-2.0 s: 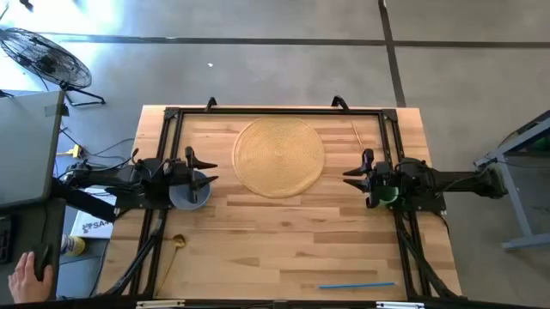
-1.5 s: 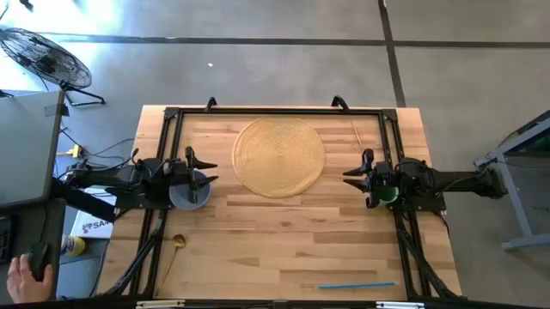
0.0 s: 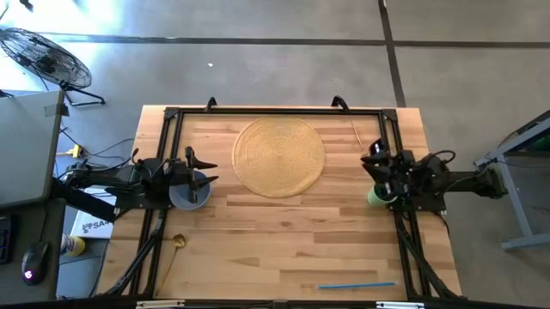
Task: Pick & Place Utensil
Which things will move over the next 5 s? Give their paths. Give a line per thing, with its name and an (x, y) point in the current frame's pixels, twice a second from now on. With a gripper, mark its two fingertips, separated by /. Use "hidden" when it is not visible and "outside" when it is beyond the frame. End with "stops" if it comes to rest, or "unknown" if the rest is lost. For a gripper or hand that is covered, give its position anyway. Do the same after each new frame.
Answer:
robot's right gripper: (363, 163)/(362, 158) (347, 173)/(346, 168) (329, 194)/(329, 190) (323, 217)/(323, 217) (330, 243)/(330, 243) (366, 243)/(368, 242) (365, 239)/(373, 236) (365, 245)/(379, 239) (370, 228)/(391, 219) (371, 218)/(394, 210) (373, 217)/(395, 209)

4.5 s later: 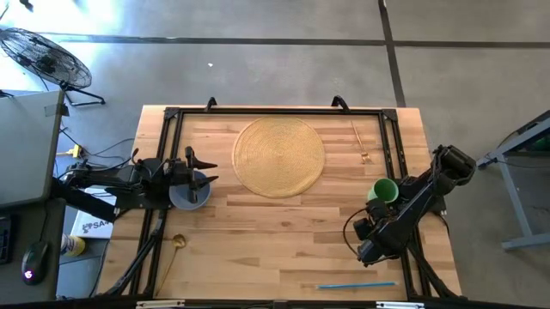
green cup: (382, 193) (382, 193) (380, 191) (368, 181) (363, 176) (360, 173) (354, 169) (351, 167) (349, 166) (347, 165) (343, 163)
robot's right gripper: (371, 218)/(394, 210) (373, 217)/(395, 209) (370, 207)/(391, 200) (354, 200)/(374, 192) (356, 189)/(376, 183) (354, 184)/(374, 177) (346, 178)/(365, 170) (345, 179)/(363, 169) (345, 175)/(361, 163) (341, 174)/(356, 163) (338, 172)/(353, 160)

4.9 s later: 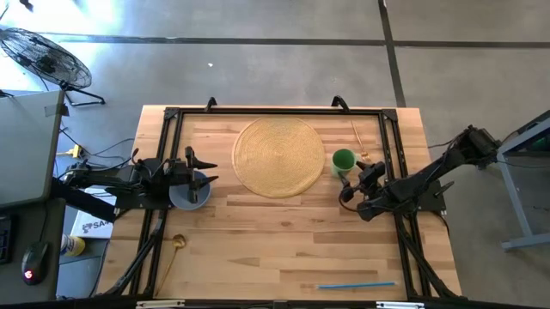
green cup: (343, 163) (344, 161) (340, 162) (338, 163) (336, 163) (334, 160) (332, 155) (331, 145) (311, 123) (305, 121) (306, 121)
robot's right gripper: (338, 172)/(353, 161) (339, 170)/(354, 159) (336, 180)/(349, 165) (333, 179)/(345, 165) (330, 178)/(343, 163) (327, 172)/(339, 155) (325, 166)/(336, 152) (325, 152)/(336, 138) (303, 128)/(317, 118) stops

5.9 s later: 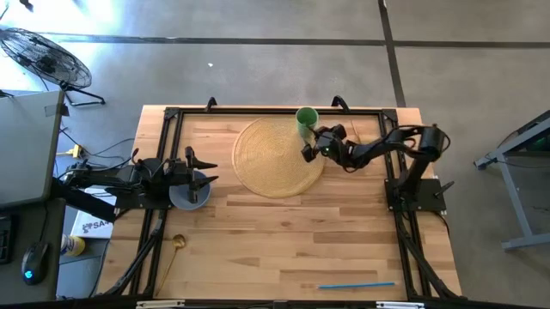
blue straw: (357, 285) (357, 285) (357, 285) (357, 285) (357, 285) (357, 285) (357, 283) (358, 283) (358, 283) (355, 281) (337, 242)
robot's right gripper: (304, 141)/(319, 131) (315, 194)/(324, 179) (329, 251)/(332, 236) (336, 284)/(337, 274) (334, 295)/(334, 289) (333, 290)/(333, 289) (335, 288)/(335, 283) (337, 281)/(338, 273) (336, 284)/(336, 276) (335, 278)/(335, 277) (313, 250)/(313, 250)

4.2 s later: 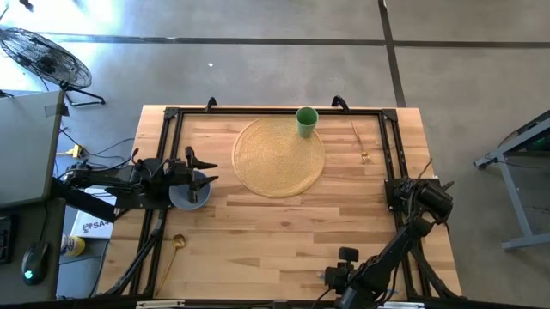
blue straw: (358, 283) (353, 280) (327, 216) (312, 137) (298, 86) (294, 87) (302, 101) (305, 109) (304, 113) (297, 118) (295, 119)
robot's right gripper: (335, 282)/(336, 275) (331, 274)/(331, 273) (299, 216)/(299, 216) (311, 120)/(311, 120) (293, 75)/(293, 75) (288, 74)/(288, 74) (299, 89)/(299, 89) (305, 101)/(305, 101) (300, 101)/(305, 97) (310, 116)/(316, 110) (300, 161)/(302, 153)

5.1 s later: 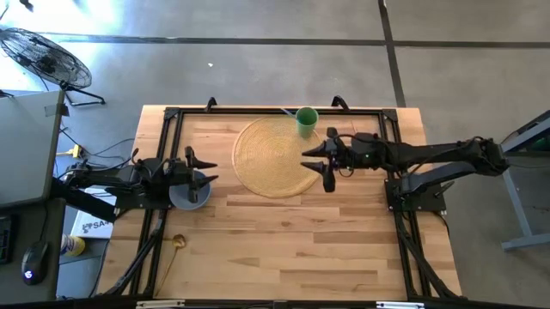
robot's left gripper: (217, 166)/(218, 176) (218, 170)/(216, 179) (223, 175)/(222, 184) (219, 195)/(219, 203) (202, 194)/(206, 202) (202, 193)/(207, 200) (202, 197)/(207, 204) (200, 200)/(205, 208) (201, 202)/(206, 210) (202, 207)/(203, 208) (205, 203)/(205, 203)

